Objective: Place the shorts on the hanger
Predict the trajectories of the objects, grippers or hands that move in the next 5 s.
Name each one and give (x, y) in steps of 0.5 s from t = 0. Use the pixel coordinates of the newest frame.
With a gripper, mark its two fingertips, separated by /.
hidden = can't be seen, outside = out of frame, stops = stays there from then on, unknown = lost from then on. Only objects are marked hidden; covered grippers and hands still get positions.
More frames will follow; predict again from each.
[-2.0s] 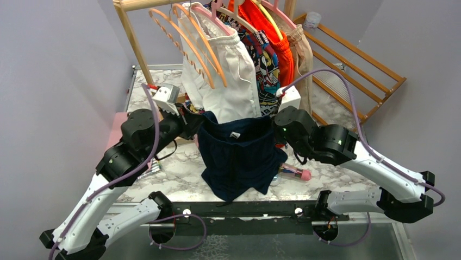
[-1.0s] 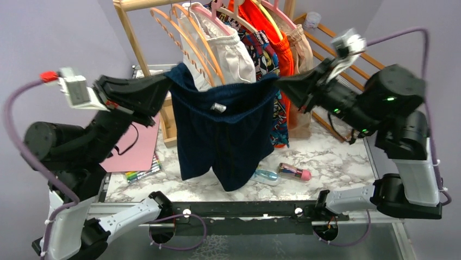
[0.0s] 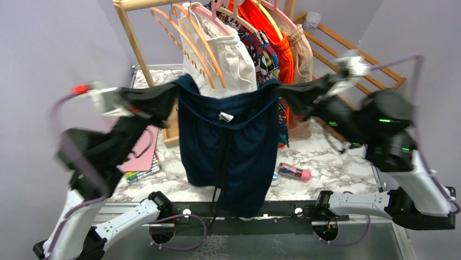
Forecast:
navy blue shorts: (228, 144) (231, 150) (229, 139) (233, 147) (230, 162) (230, 163) stops
robot's left gripper: (177, 78)/(177, 78) (179, 72)/(179, 72) (191, 94)/(191, 94) (189, 103)/(189, 103) (195, 137)/(195, 137) (202, 146)/(202, 146) (205, 154)/(205, 154) (202, 155)/(208, 154) (195, 156)/(212, 152) (190, 144)/(211, 142) (175, 135)/(196, 136)
robot's right gripper: (274, 86)/(274, 86) (282, 79)/(283, 79) (272, 99)/(273, 98) (283, 107)/(283, 107) (277, 141)/(277, 141) (272, 152)/(272, 152) (271, 159)/(271, 159) (268, 160)/(274, 160) (266, 160)/(277, 160) (262, 157)/(273, 153) (239, 120)/(247, 110)

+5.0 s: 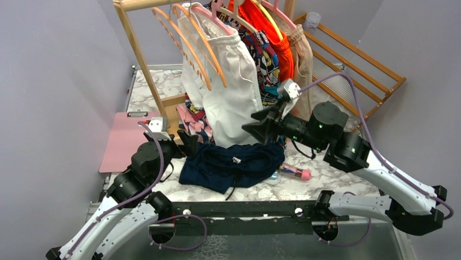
robot's right gripper: (243, 125)/(250, 115) (210, 74)/(219, 68) (209, 56)/(219, 52) (209, 56)/(218, 52) (205, 58)/(212, 55) (205, 58)/(207, 57) (203, 56)/(205, 55) (201, 59)/(203, 58) (201, 57)/(203, 56) (202, 54)/(204, 53) (208, 57)/(210, 55)

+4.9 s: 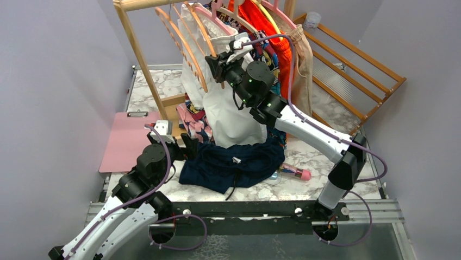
orange hanger with metal hook: (202, 42) (207, 44) (219, 56) (236, 85) (242, 124) (245, 158) (240, 160) (240, 162) (240, 164) stops
robot's left gripper: (175, 137)/(197, 138) (175, 137)/(197, 138) (173, 136)/(195, 137) (170, 136)/(191, 136) (159, 133)/(181, 132) (172, 131)/(192, 145) (197, 142)/(210, 164) (209, 136)/(219, 161) (221, 143)/(225, 164) (228, 160)/(228, 164) (227, 161)/(227, 164)
robot's right gripper: (206, 56)/(209, 55) (217, 64)/(219, 62) (233, 77)/(236, 76) (260, 101)/(262, 99) (281, 138)/(283, 136) (275, 167)/(275, 165) (273, 168)/(273, 166) (273, 170)/(273, 167) (273, 173)/(273, 170) (273, 172)/(274, 170) (272, 175)/(273, 164)

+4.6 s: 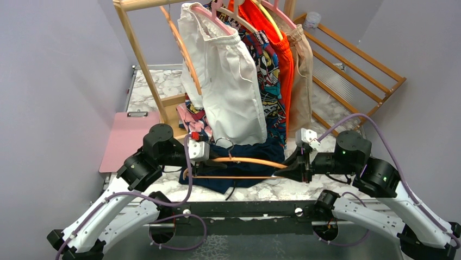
orange hanger with metal hook: (238, 167) (238, 165) (237, 163) (238, 164) (240, 167) (241, 168) (242, 168) (242, 168) (243, 167) (245, 168) (252, 166)
robot's left gripper: (228, 162)/(228, 164) (227, 160)/(227, 162) (224, 158)/(224, 160) (226, 160)/(227, 162) (228, 164)/(228, 165) (228, 164)/(229, 166) (230, 163)/(230, 165) (231, 163)/(231, 165) (232, 162)/(232, 164) (232, 163)/(232, 164) (222, 137)/(231, 159)
robot's right gripper: (273, 172)/(274, 169) (270, 179)/(272, 158) (265, 162)/(272, 140) (253, 168)/(256, 147) (244, 161)/(247, 144) (234, 160)/(236, 147) (232, 158)/(232, 148) (233, 159)/(233, 151) (234, 155)/(234, 155) (235, 157)/(235, 155) (243, 154)/(244, 153)

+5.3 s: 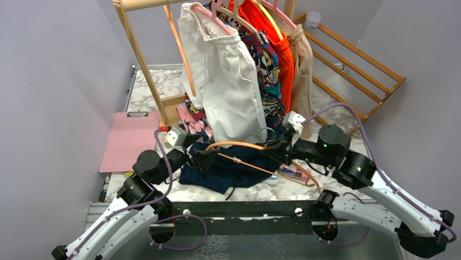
orange hanger with metal hook: (262, 162) (273, 166) (277, 168) (276, 171) (273, 173) (268, 171) (261, 168) (251, 165) (237, 162) (228, 160) (221, 159)
robot's left gripper: (202, 135)/(218, 148) (189, 145)/(209, 142) (192, 153)/(205, 151) (196, 155)/(205, 154) (200, 155)/(207, 155) (205, 155)/(205, 155) (209, 150)/(209, 150) (214, 146)/(214, 146) (219, 142)/(219, 142) (219, 143)/(219, 143) (223, 143)/(223, 143)
robot's right gripper: (261, 149)/(261, 148) (273, 151)/(274, 150) (276, 151)/(277, 150) (273, 155)/(273, 154) (270, 157)/(271, 157) (265, 157)/(266, 156) (257, 157)/(257, 156) (245, 151)/(246, 150) (231, 150)/(232, 149) (223, 148)/(223, 148) (221, 145)/(221, 144)

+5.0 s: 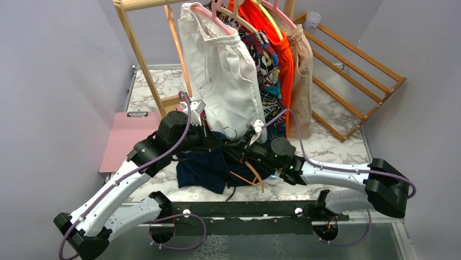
navy blue shorts: (225, 163) (222, 159) (219, 154) (213, 143) (218, 142) (235, 148) (246, 154) (244, 163) (241, 172) (239, 173) (237, 175)
orange hanger with metal hook: (221, 159) (221, 155) (220, 150) (224, 143) (239, 142) (259, 148) (267, 155) (259, 163) (251, 170) (248, 173) (246, 174)
robot's left gripper: (223, 143)/(223, 143) (222, 146)/(228, 147) (218, 137)/(230, 144) (196, 111)/(206, 133) (185, 97)/(197, 129) (210, 81)/(222, 111) (228, 103)/(235, 127) (231, 124)/(234, 149) (243, 143)/(243, 167) (243, 150)/(243, 173) (241, 154)/(241, 172)
robot's right gripper: (221, 145)/(221, 144) (220, 141)/(220, 141) (220, 139)/(220, 138) (232, 131)/(232, 130) (265, 130)/(266, 128) (281, 135)/(282, 134) (283, 147)/(283, 145) (268, 153)/(269, 152) (259, 160)/(259, 158) (255, 162)/(255, 161) (252, 164)/(252, 163)

